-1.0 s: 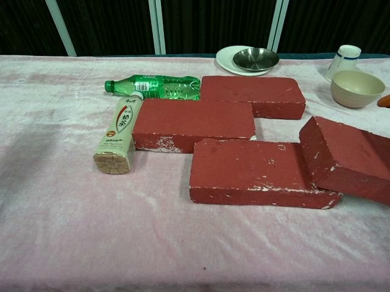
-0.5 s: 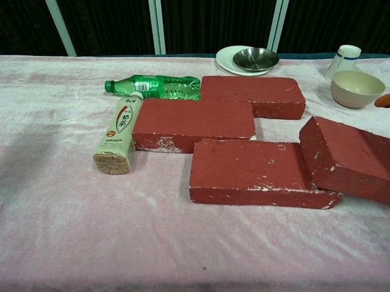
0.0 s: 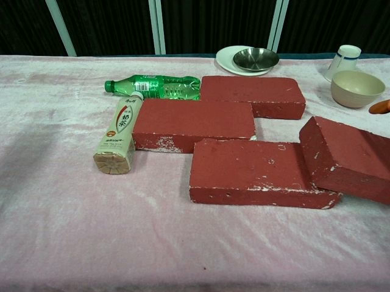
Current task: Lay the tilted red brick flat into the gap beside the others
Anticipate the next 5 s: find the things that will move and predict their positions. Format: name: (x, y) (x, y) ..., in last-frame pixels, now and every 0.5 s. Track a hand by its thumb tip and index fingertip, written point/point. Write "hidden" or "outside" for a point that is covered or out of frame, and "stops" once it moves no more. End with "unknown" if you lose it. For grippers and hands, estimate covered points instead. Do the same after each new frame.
red brick: (367, 162) (367, 162) (367, 162) (367, 162) (367, 162) (365, 160) (368, 146) (372, 120) (365, 110) (354, 113) (346, 112)
five-fingered robot hand: (389, 173)/(369, 111) (389, 178)/(366, 116) (389, 180)/(362, 118) (389, 183)/(358, 121) (389, 185)/(355, 121) (387, 183)/(353, 117) (389, 167)/(356, 103) (388, 137)/(360, 78) (378, 124)/(348, 72) (364, 127)/(333, 77) (351, 125)/(321, 78)

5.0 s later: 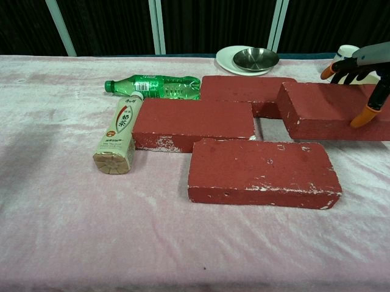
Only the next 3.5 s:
red brick: (346, 112) (334, 112) (322, 113) (319, 118) (317, 119) (317, 124) (317, 128) (317, 128)
five-fingered robot hand: (351, 125)/(321, 78) (335, 125)/(308, 78) (322, 126)/(297, 80) (320, 131)/(295, 85) (316, 133)/(292, 86) (315, 134)/(290, 86) (335, 116)/(309, 60) (365, 89)/(339, 21)

